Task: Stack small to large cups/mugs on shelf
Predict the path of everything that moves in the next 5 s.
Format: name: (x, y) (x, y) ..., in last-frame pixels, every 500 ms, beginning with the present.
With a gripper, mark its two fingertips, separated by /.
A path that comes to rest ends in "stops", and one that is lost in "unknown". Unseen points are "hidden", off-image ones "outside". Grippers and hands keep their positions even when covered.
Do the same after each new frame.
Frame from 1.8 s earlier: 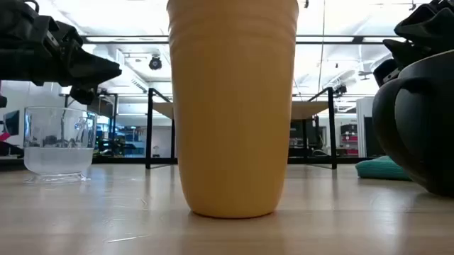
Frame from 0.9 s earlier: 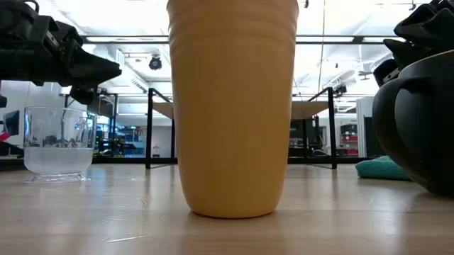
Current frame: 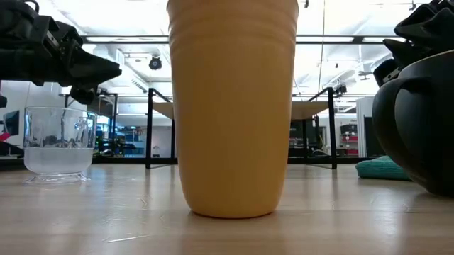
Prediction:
left gripper: (121, 72)/(119, 66) (121, 72)/(119, 66) (120, 70)/(118, 64) (118, 68)/(116, 61) (87, 33)/(91, 25) (76, 44)/(92, 36) (82, 63)/(101, 57) (91, 81)/(110, 79) (63, 87)/(70, 86) (58, 107)/(63, 106) (62, 107)/(66, 106)
right gripper: (394, 30)/(383, 41) (394, 30)/(383, 41) (381, 33)/(372, 45) (367, 37)/(362, 48) (377, 10)/(366, 16) (372, 0)/(360, 1) (333, 0)/(325, 0) (287, 0)/(284, 0) (266, 8)/(264, 16) stops

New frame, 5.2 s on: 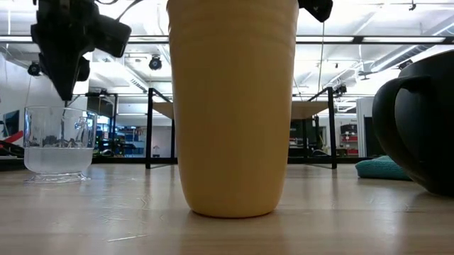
clear glass mug: (60, 145) (60, 145) (60, 145) (59, 145) (65, 144) (66, 144) (66, 144) (66, 144) (66, 144) (66, 144) (70, 143)
left gripper: (65, 101)/(70, 100) (67, 108)/(72, 108) (67, 118)/(72, 117) (61, 132)/(66, 132) (84, 64)/(88, 62) (86, 61)/(90, 59) (62, 89)/(67, 87) (91, 99)/(95, 97) (86, 107)/(91, 105) (76, 124)/(82, 122) (85, 128)/(90, 127)

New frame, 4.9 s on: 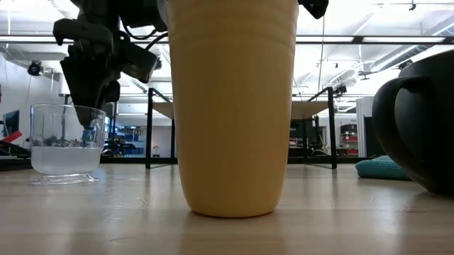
clear glass mug: (67, 144) (78, 137) (105, 95) (138, 56) (175, 54) (182, 70) (184, 80) (185, 84) stops
left gripper: (85, 128)/(89, 127) (87, 130)/(91, 128) (111, 89)/(115, 87) (139, 54)/(142, 52) (161, 57)/(164, 56) (170, 71)/(174, 70) (172, 79)/(175, 78) (172, 81)/(176, 79) (172, 80)/(177, 79) (172, 80)/(178, 79) (174, 69)/(184, 68)

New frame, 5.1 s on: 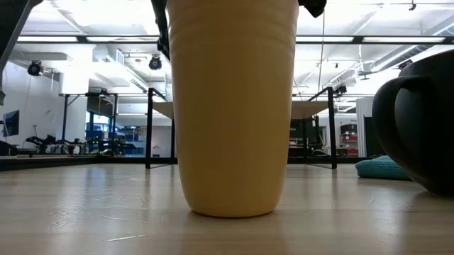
large black mug: (441, 123) (441, 123) (441, 123) (441, 123) (441, 123) (441, 123) (439, 123) (435, 119) (425, 98) (389, 64) hidden
left gripper: (175, 67)/(186, 65) (183, 32)/(195, 30) (182, 28)/(194, 27) (181, 25)/(194, 23) (181, 25)/(194, 23) (181, 25)/(194, 23) (181, 25)/(194, 23) (181, 25)/(194, 23) (181, 25)/(194, 23) (181, 26)/(194, 24) (185, 31)/(197, 29)
right gripper: (261, 5)/(259, 12) (270, 0)/(264, 6) (338, 9)/(328, 18) (407, 18)/(392, 30) (416, 55)/(396, 63) (417, 78)/(397, 85) (413, 90)/(393, 97) (411, 104)/(394, 111) (402, 92)/(391, 98) (351, 54)/(344, 58) (292, 45)/(286, 49)

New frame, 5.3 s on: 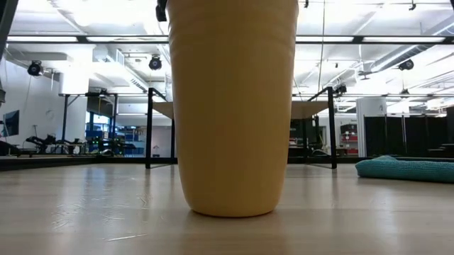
left gripper: (187, 34)/(199, 33) (194, 42)/(206, 41) (200, 53)/(212, 51) (203, 61)/(216, 60) (203, 67)/(216, 65) (200, 69)/(213, 68) (196, 63)/(208, 62) (190, 44)/(203, 43) (186, 29)/(199, 28) (185, 24)/(197, 22) (188, 30)/(200, 28)
right gripper: (252, 39)/(247, 43) (244, 46)/(239, 50) (242, 54)/(237, 58) (241, 60)/(236, 64) (241, 64)/(236, 67) (242, 65)/(236, 69) (245, 64)/(234, 67) (246, 50)/(231, 54) (244, 34)/(228, 37) (243, 28)/(227, 32) (243, 28)/(227, 32)

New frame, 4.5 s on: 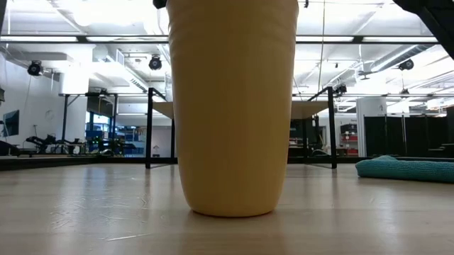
left gripper: (184, 23)/(197, 22) (188, 30)/(201, 28) (183, 34)/(196, 30) (186, 36)/(197, 31) (189, 37)/(198, 33) (197, 48)/(205, 44) (200, 56)/(207, 52) (198, 67)/(205, 62) (197, 71)/(204, 67) stops

